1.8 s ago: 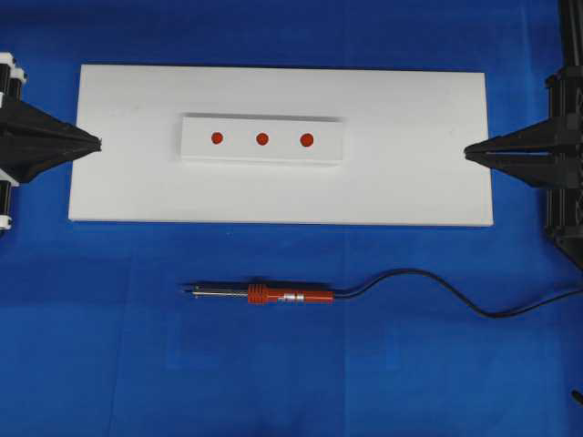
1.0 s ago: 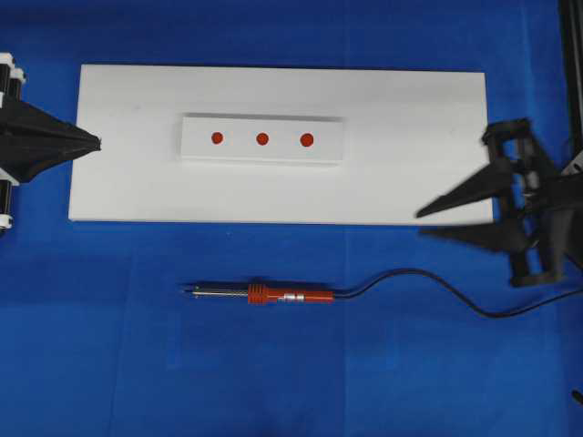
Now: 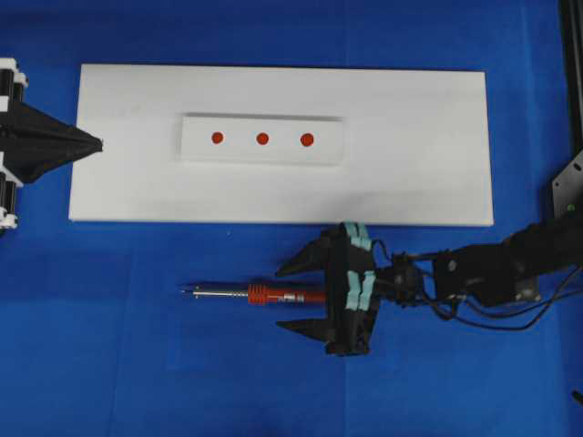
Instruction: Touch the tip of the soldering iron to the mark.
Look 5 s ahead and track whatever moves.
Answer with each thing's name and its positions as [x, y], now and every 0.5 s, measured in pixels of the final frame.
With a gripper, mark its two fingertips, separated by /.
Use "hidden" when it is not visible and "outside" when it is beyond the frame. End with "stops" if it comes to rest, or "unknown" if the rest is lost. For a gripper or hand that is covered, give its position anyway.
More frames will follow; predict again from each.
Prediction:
red-handled soldering iron: [260, 294] [258, 297] [259, 295] [274, 281] [285, 247] [288, 184] [296, 122] [307, 119] [319, 115] [321, 114] [310, 122]
robot's right gripper: [282, 328]/[285, 276] [279, 312]/[280, 293] [278, 306]/[278, 299] [295, 290]/[295, 282] [312, 280]/[312, 271] [311, 189]/[311, 180] [318, 118]/[319, 109] [339, 125]/[340, 117] stops

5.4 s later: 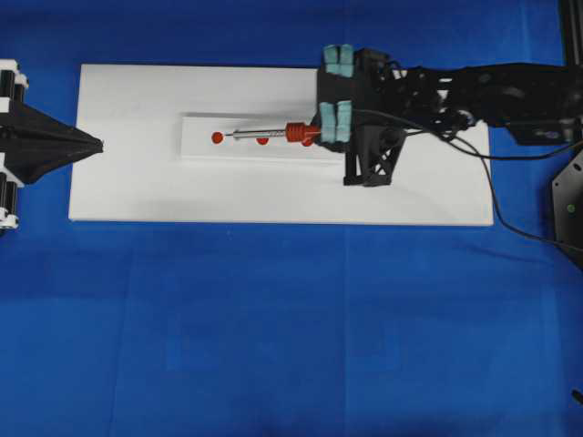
red-handled soldering iron: [297, 132] [291, 137] [291, 137] [291, 137] [291, 137] [293, 138] [292, 118] [299, 109] [329, 108] [356, 106] [355, 107]
robot's right gripper: [316, 140]/[317, 132] [310, 144]/[310, 136] [310, 144]/[311, 137] [310, 142]/[311, 135] [311, 144]/[311, 137] [311, 144]/[312, 137] [313, 122]/[314, 114] [314, 115]/[314, 106] [361, 117]/[362, 109] [379, 115]/[380, 106] [378, 115]/[379, 107]

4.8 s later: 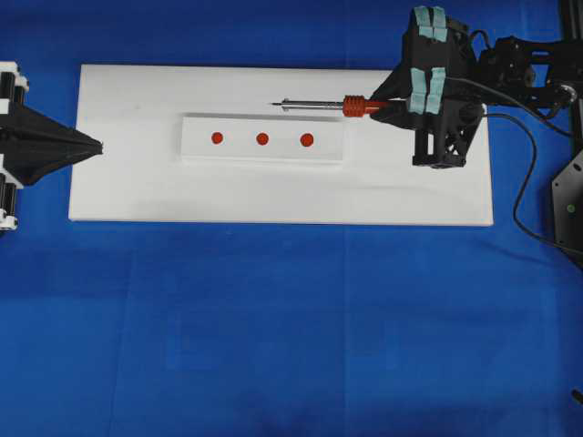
red-handled soldering iron: [355, 106] [354, 109] [342, 132] [333, 137] [333, 137] [333, 135] [332, 131] [331, 124] [335, 106] [353, 107] [391, 112]
robot's right gripper: [378, 116]/[379, 107] [377, 119]/[378, 111] [364, 142]/[364, 135] [354, 146]/[355, 139] [354, 146]/[355, 139] [354, 146]/[355, 139] [354, 146]/[355, 139] [352, 133]/[353, 125] [357, 114]/[357, 106] [378, 113]/[378, 104] [417, 121]/[418, 113]

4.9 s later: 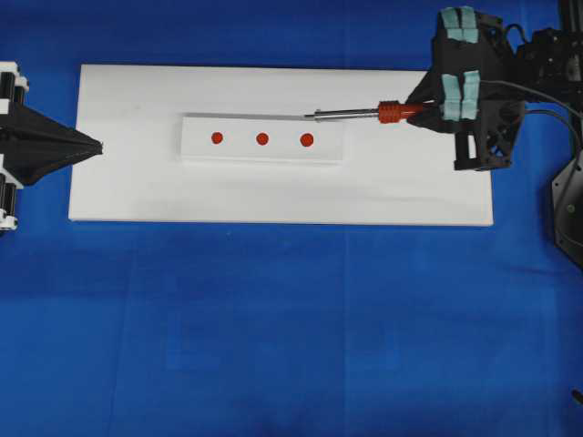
red-handled soldering iron: [391, 112] [394, 113] [394, 113] [388, 126] [382, 136] [379, 138] [379, 137] [379, 137] [378, 126] [383, 101] [390, 111]
robot's right gripper: [415, 121]/[415, 112] [419, 121]/[419, 113] [419, 121]/[419, 113] [411, 135]/[412, 127] [401, 147]/[402, 140] [400, 145]/[401, 138] [400, 145]/[401, 138] [401, 145]/[401, 137] [398, 139]/[399, 131] [405, 108]/[406, 99] [410, 102]/[411, 93]

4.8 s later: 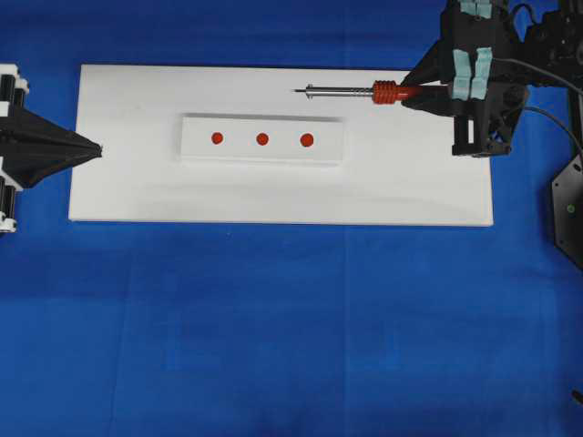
red-handled soldering iron: [386, 92] [397, 151] [399, 225] [378, 264] [316, 272] [247, 280] [246, 296] [247, 309] stops
robot's right gripper: [410, 102]/[410, 93] [417, 139]/[418, 130] [426, 230]/[427, 221] [415, 272]/[416, 263] [341, 268]/[343, 259] [271, 282]/[272, 273] [268, 305]/[269, 296] [264, 315]/[264, 307] [264, 316]/[265, 307] [263, 332]/[273, 273] [285, 326]/[298, 255]

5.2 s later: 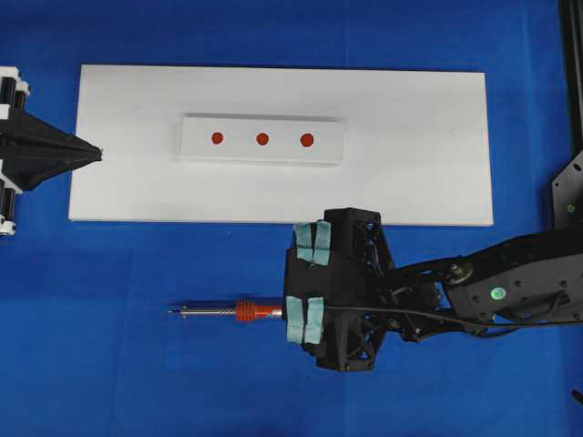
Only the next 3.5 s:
robot's right gripper: [286, 322]/[300, 251] [284, 198]/[306, 132] [304, 137]/[329, 75] [399, 128]/[423, 62] [478, 147]/[497, 83] [482, 171]/[495, 110] stops

